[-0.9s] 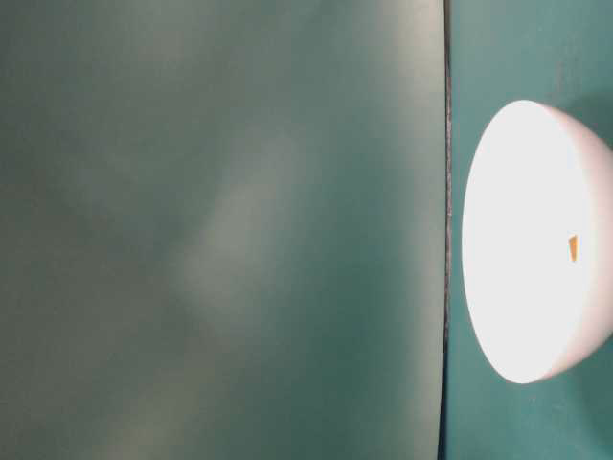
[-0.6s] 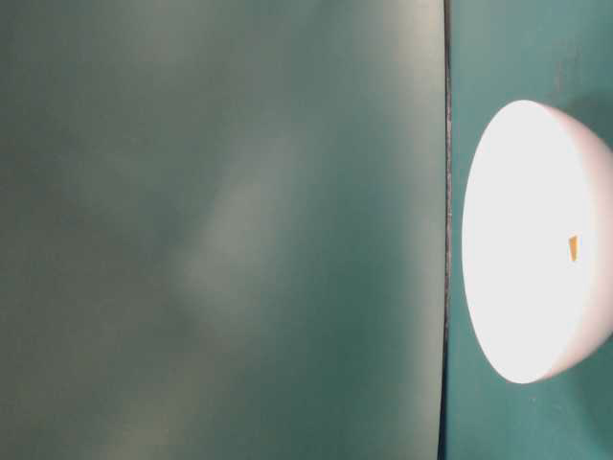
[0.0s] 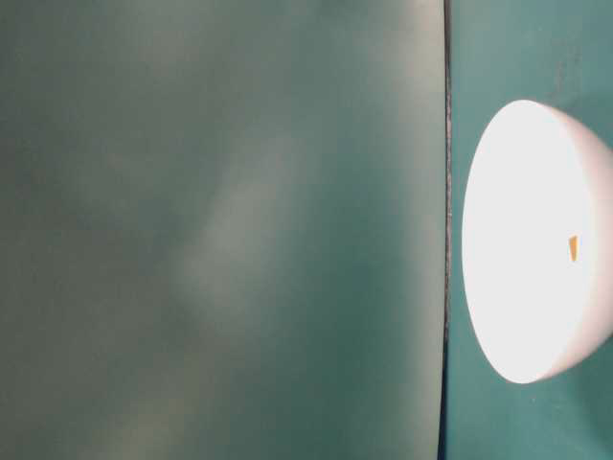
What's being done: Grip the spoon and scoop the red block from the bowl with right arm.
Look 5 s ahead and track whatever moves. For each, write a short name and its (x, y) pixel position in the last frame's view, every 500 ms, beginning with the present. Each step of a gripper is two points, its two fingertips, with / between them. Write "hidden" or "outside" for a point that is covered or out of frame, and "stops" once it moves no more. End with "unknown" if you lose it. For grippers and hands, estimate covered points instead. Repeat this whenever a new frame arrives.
pink plastic spoon: hidden hidden hidden hidden (479, 86) (455, 134) (497, 137) (527, 157) (525, 218) (522, 199) (511, 140)
small red block: (579, 248) (579, 248) (579, 248) (579, 248) (579, 248) (579, 248) (579, 248) (576, 268) hidden (580, 212) (581, 216)
robot's right gripper: outside outside outside outside outside (405, 55)/(417, 53) (465, 104)/(466, 92) (505, 112)/(499, 98) (490, 200)/(487, 178) (508, 169)/(502, 151) (455, 86)/(456, 74)

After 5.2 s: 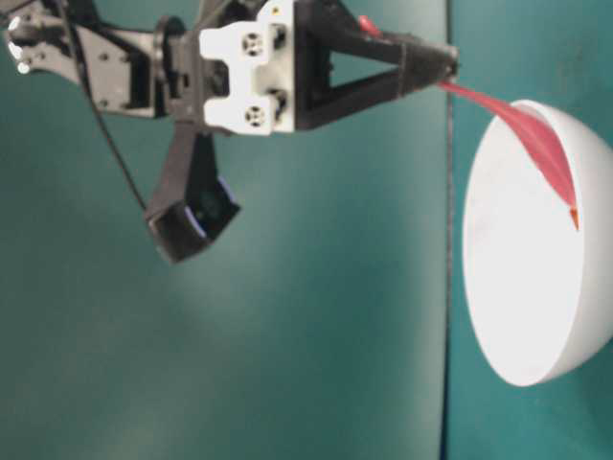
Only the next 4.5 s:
pink plastic spoon: (505, 114) (508, 120) (524, 160) (523, 203) (523, 243) (507, 239) (492, 210) (386, 185) (308, 185) (305, 186)
small red block: (581, 218) (579, 223) (580, 259) (572, 300) (552, 335) (527, 324) (500, 285) (386, 251) (304, 247) (301, 247)
white bowl: (543, 242) (542, 242) (542, 242) (542, 243) (541, 253) (541, 256) (542, 245) stops
robot's right gripper: (454, 84)/(455, 72) (464, 83)/(463, 70) (481, 138)/(477, 121) (490, 172)/(485, 151) (490, 219)/(486, 195) (487, 247)/(483, 220) (488, 192)/(485, 171) (351, 138)/(365, 126) (282, 126)/(303, 120) unknown

